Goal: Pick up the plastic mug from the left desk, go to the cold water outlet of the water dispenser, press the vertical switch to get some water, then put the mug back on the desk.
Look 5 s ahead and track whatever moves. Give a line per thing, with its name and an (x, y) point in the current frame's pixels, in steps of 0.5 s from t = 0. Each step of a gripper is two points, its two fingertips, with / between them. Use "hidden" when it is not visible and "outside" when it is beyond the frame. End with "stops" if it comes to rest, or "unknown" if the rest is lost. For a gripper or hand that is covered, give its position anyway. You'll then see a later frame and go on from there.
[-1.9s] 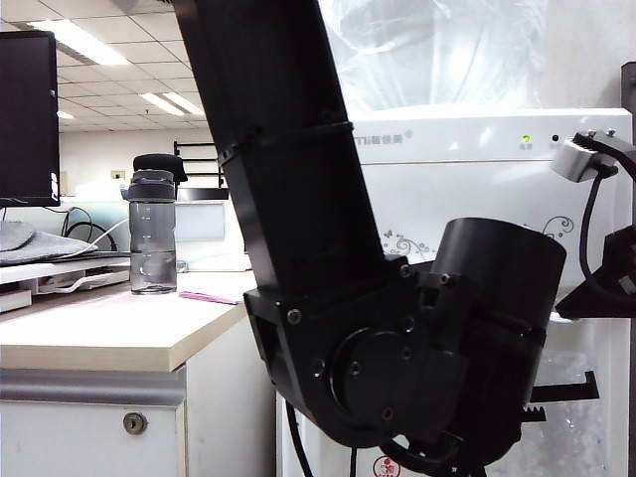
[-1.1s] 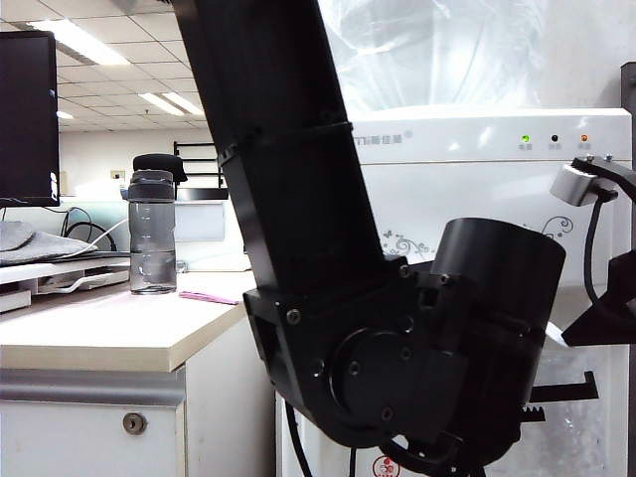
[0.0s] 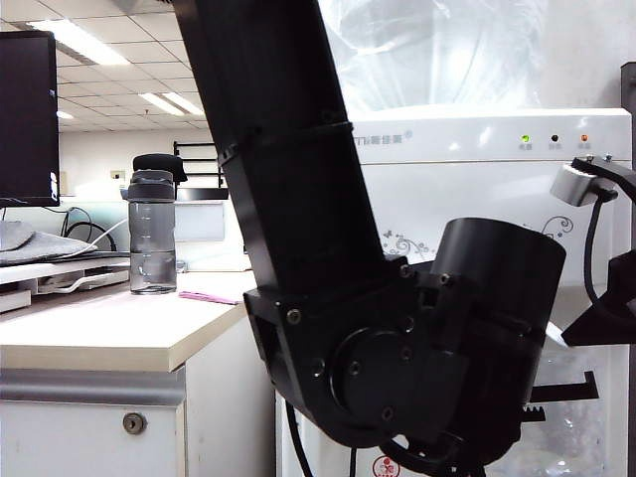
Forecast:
clear plastic mug: (547, 417) (547, 417) (547, 417) (547, 417) (547, 417) (547, 417) (547, 417) (547, 417) (548, 420) (551, 426) (555, 439)
white lever of the blue tap: (539, 327) (539, 327) (539, 327) (539, 327) (539, 327) (539, 327) (539, 312) stops
robot's left gripper: (462, 397)/(468, 397) (462, 397)/(468, 397) (462, 397)/(468, 397) (462, 397)/(468, 397) (462, 397)/(468, 397) (462, 397)/(468, 397) (462, 397)/(468, 397) (463, 398)/(468, 397) (463, 398)/(468, 397) (469, 401)/(474, 401) (472, 415)/(478, 415)
robot's right gripper: (556, 342)/(556, 342) (557, 342)/(557, 342) (557, 342)/(557, 342) (557, 342)/(557, 342) (557, 342)/(557, 342) (557, 342)/(557, 342) (553, 303)/(553, 303) (560, 241)/(560, 241) (560, 209)/(560, 209) (554, 185)/(554, 185) (553, 178)/(553, 178)

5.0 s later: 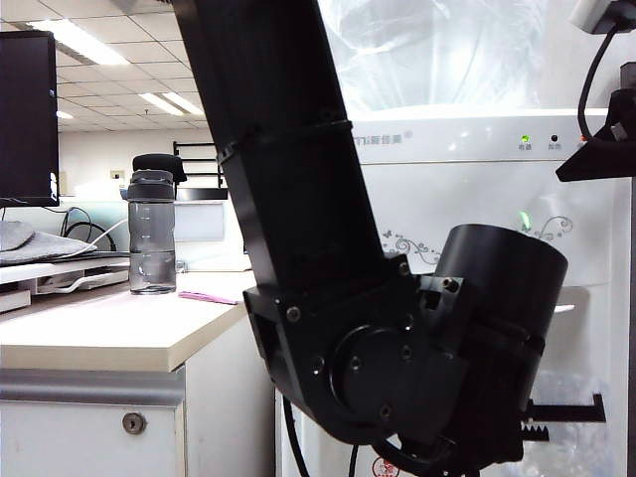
clear plastic mug: (555, 438) (569, 452) (575, 450) (578, 433) (580, 418) (580, 407) (581, 400) (578, 394) (595, 380) (615, 364) (625, 343)
robot's left gripper: (472, 414)/(477, 414) (481, 427)/(487, 427) (486, 428)/(492, 428) (494, 398)/(500, 398) (497, 385)/(503, 385) (498, 377)/(504, 378) (501, 368)/(507, 368) (498, 363)/(504, 363) (513, 352)/(519, 352) (535, 340)/(542, 340) (542, 323)/(549, 322)
robot's right gripper: (553, 178)/(553, 178) (552, 173)/(552, 173) (551, 168)/(551, 168) (551, 158)/(551, 158) (544, 135)/(544, 135) (546, 130)/(546, 130) (546, 130)/(546, 130) (549, 129)/(549, 129) (549, 123)/(549, 123) (556, 99)/(556, 99) (564, 74)/(564, 74)

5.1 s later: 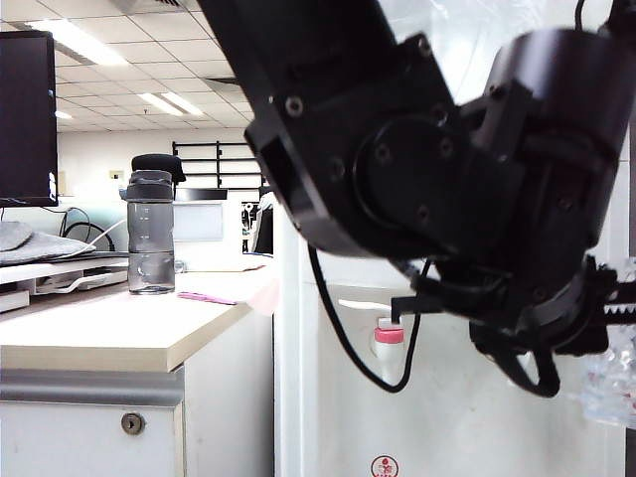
clear plastic mug: (626, 341) (632, 298) (633, 237) (631, 186) (624, 136) (562, 59) (478, 19) (435, 4) hidden (180, 3) (143, 33)
robot's left gripper: (543, 320)/(550, 320) (557, 278)/(564, 277) (555, 228)/(562, 227) (547, 174)/(553, 172) (539, 133)/(546, 131) (467, 70)/(473, 68) (399, 23)/(404, 21) outside outside outside (100, 19)/(105, 18)
robot's right gripper: (565, 71)/(565, 71) (577, 28)/(577, 28) outside outside outside outside outside outside outside outside outside

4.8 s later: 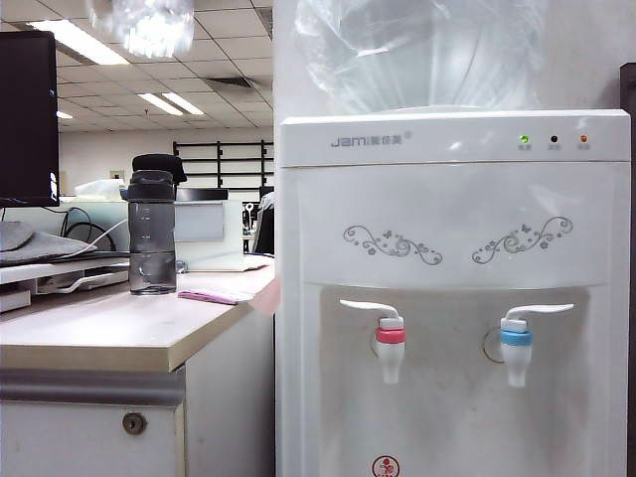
clear plastic mug: (148, 8) (135, 82) (134, 141) (137, 191) (129, 247) (125, 283) (127, 283) (138, 282) stops
robot's left gripper: outside (95, 53)/(100, 53) (86, 135)/(91, 134) (88, 179)/(92, 179) (72, 257)/(76, 256) (77, 270)/(81, 270) (75, 270)/(80, 270) (36, 273)/(104, 266) (25, 268)/(106, 262) (28, 210)/(29, 210) (99, 145)/(103, 145)

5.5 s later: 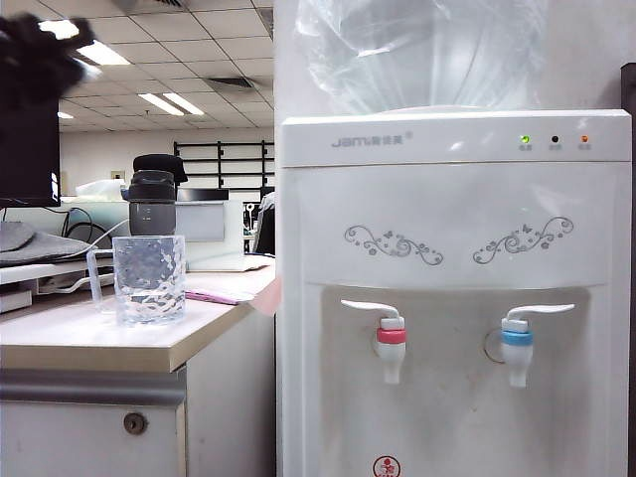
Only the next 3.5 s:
robot's left gripper: (94, 87)/(98, 86) outside outside outside outside outside stops

